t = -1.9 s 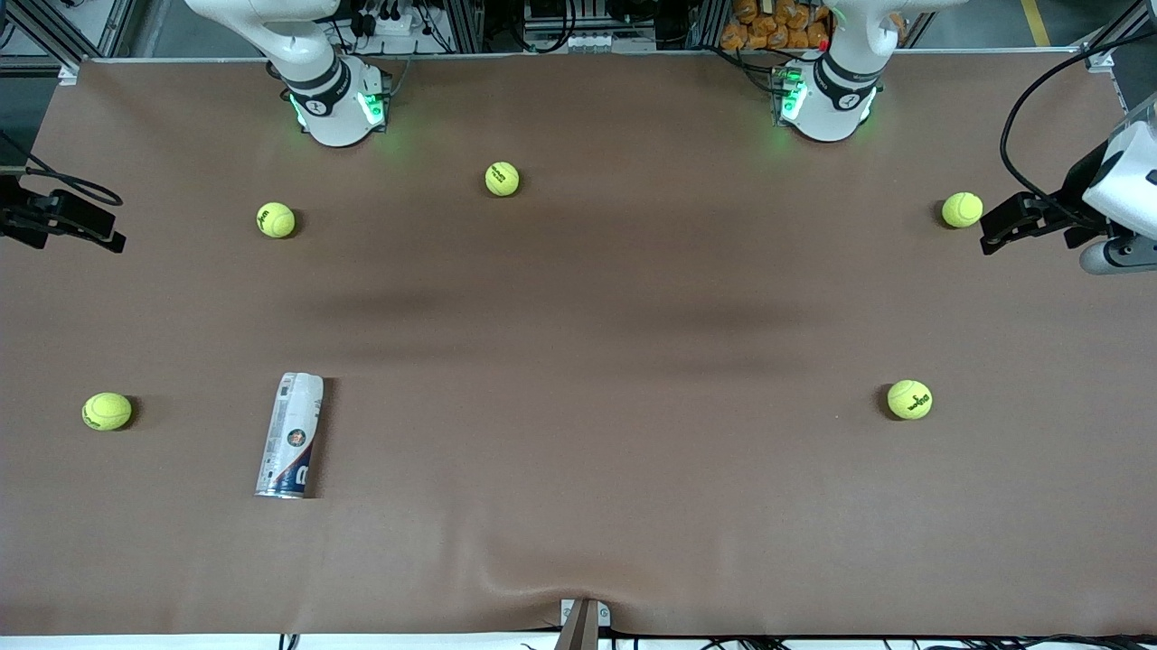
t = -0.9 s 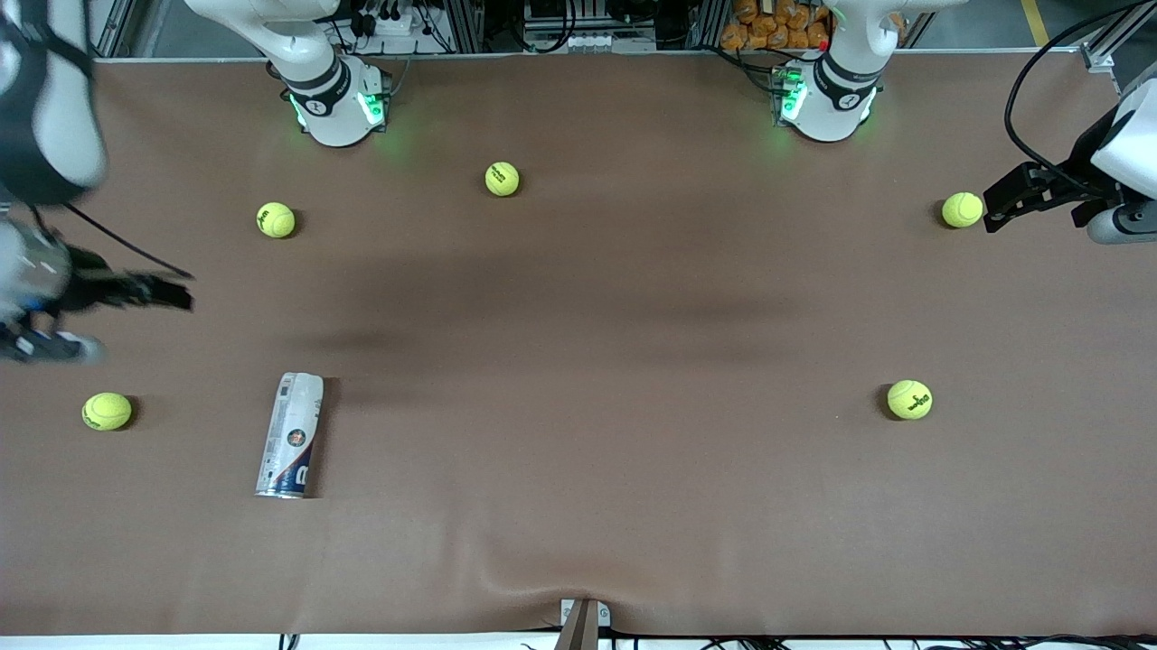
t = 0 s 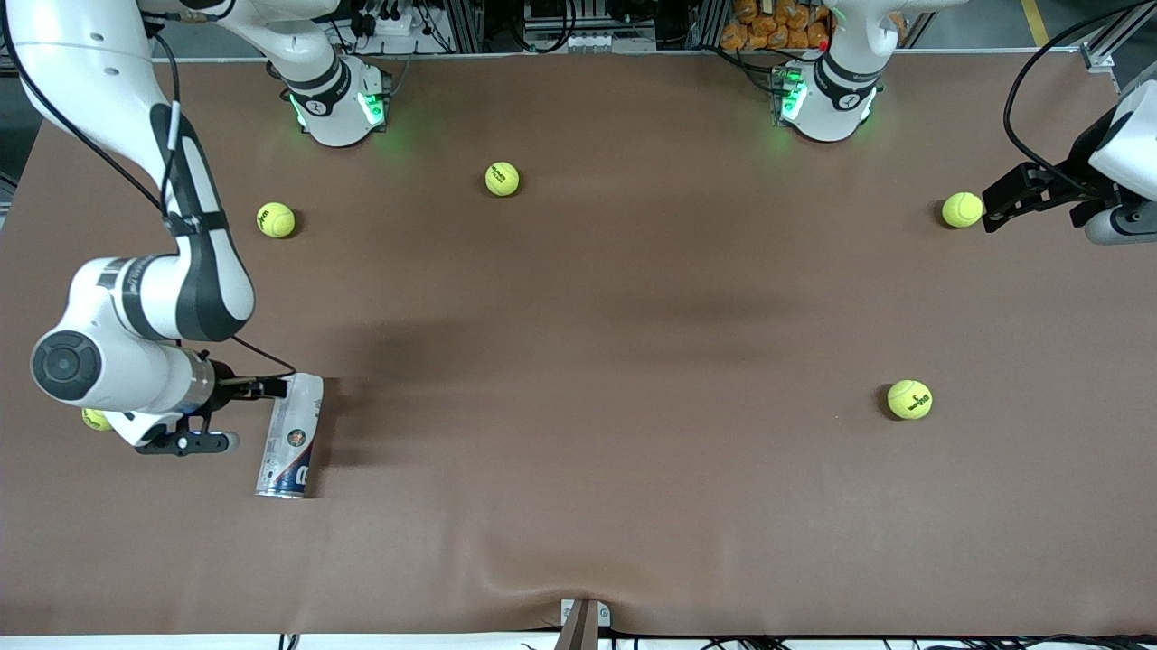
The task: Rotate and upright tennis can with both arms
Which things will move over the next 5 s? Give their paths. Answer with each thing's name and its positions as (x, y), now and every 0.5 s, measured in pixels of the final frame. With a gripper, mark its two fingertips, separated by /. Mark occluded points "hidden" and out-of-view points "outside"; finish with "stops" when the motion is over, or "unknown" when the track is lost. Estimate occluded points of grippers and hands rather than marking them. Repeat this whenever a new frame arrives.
clear tennis ball can with white and blue label: (291, 435) (291, 435) (291, 435) (291, 435) (291, 435) (300, 443) (309, 451) (338, 453) (414, 440) (486, 399) (558, 357)
robot's right gripper: (225, 393)/(278, 392) (256, 408)/(305, 407) (267, 419)/(314, 417) (271, 418)/(318, 416) (278, 420)/(314, 419) (280, 430)/(320, 426) (278, 436)/(320, 426) (318, 447)/(360, 424) (375, 441)/(410, 405) (502, 387)/(519, 346) (584, 347)/(586, 308)

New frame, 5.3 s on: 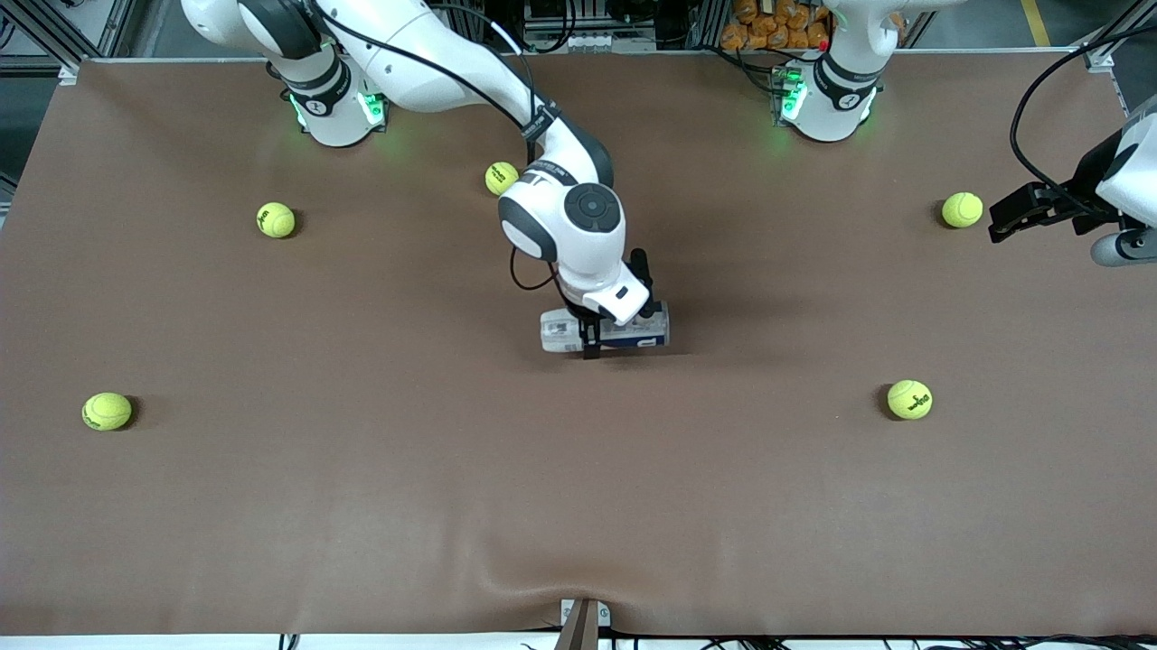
clear tennis ball can with white and blue label: (606, 329) (581, 348) stops
robot's left gripper: (995, 236)/(1072, 228) (992, 239)/(1068, 231) (990, 241)/(1066, 233) (987, 243)/(1062, 235) (985, 243)/(1059, 235) (947, 248)/(1013, 241) (889, 301)/(940, 289) (778, 350)/(818, 329) (684, 369)/(713, 343) (655, 366)/(678, 346) (648, 360)/(667, 346)
robot's right gripper: (588, 353)/(584, 315) (560, 374)/(556, 335) (559, 376)/(554, 338) (560, 378)/(555, 339) (563, 380)/(557, 342) (561, 386)/(556, 343) (562, 366)/(559, 320) (544, 355)/(544, 304) (416, 407)/(436, 351) (270, 427)/(310, 375) (196, 372)/(257, 339)

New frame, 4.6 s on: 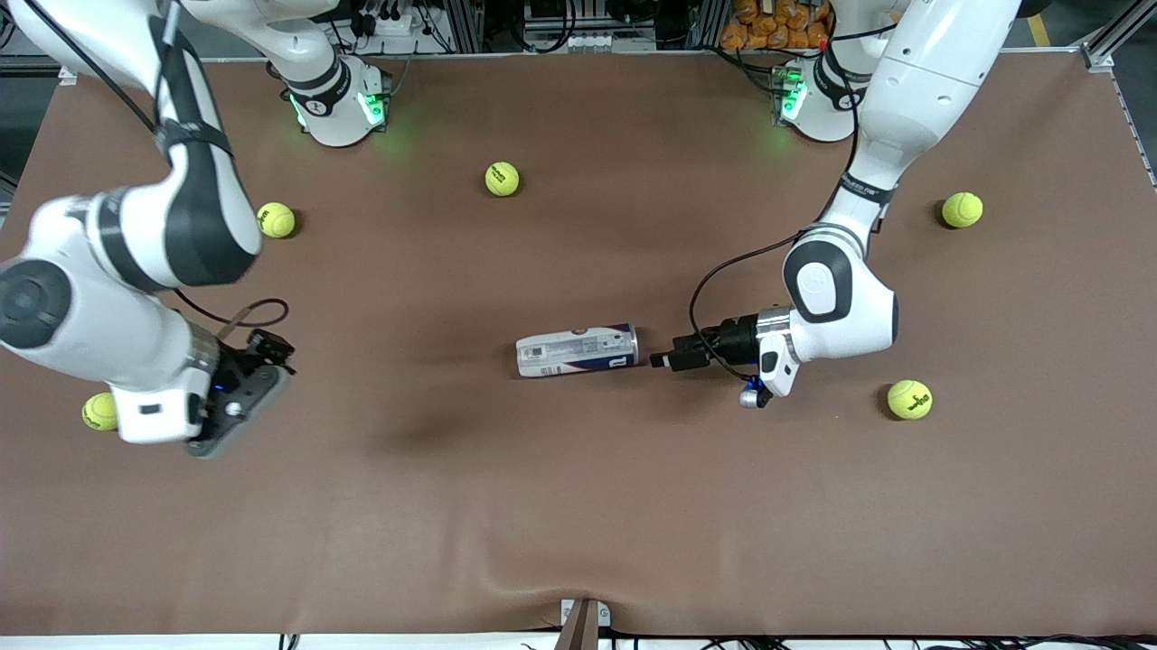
clear tennis ball can with white and blue label: (577, 352) (577, 352) (577, 352) (577, 352) (577, 352) (576, 353) (575, 355) (574, 358) (565, 355) (549, 341) (564, 326)
robot's left gripper: (652, 362)/(672, 345) (646, 358)/(664, 344) (638, 352)/(655, 338) (635, 355)/(648, 341) (626, 353)/(635, 341) (620, 355)/(626, 347) (619, 354)/(622, 348) (617, 354)/(618, 353) (612, 368)/(612, 367) (590, 344)/(591, 343) (591, 334)/(593, 333)
robot's right gripper: (238, 419)/(286, 371) (184, 350)/(247, 324) (201, 279)/(266, 273) (167, 259)/(239, 251) (82, 207)/(163, 204) (79, 191)/(158, 196) (59, 203)/(137, 207) (63, 234)/(139, 237) (36, 235)/(108, 240) (39, 222)/(112, 226) (43, 219)/(116, 223)

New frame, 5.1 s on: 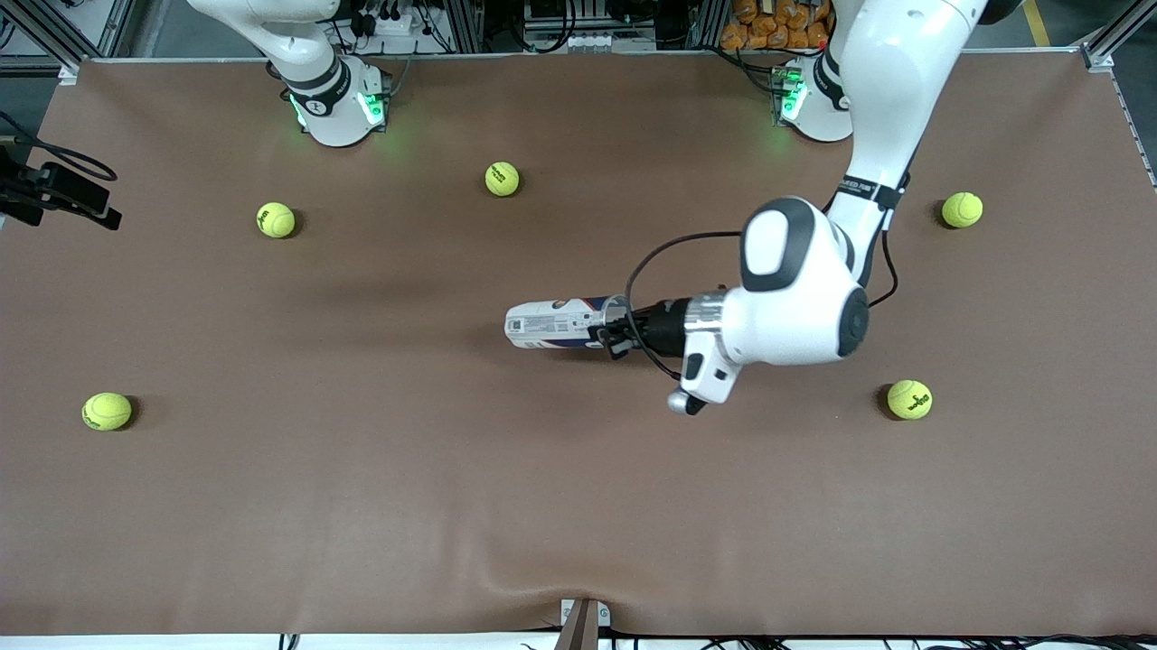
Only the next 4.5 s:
clear tennis ball can with white and blue label: (568, 323) (568, 308) (564, 292) stops
robot's left gripper: (589, 332)/(591, 331) (568, 312)/(570, 310) (553, 286)/(555, 285) (546, 275)/(549, 274) (546, 277)/(549, 276) (533, 281)/(554, 274) (520, 263)/(576, 245) (642, 259)/(704, 230) (856, 289)/(923, 260) (975, 290)/(1046, 269)

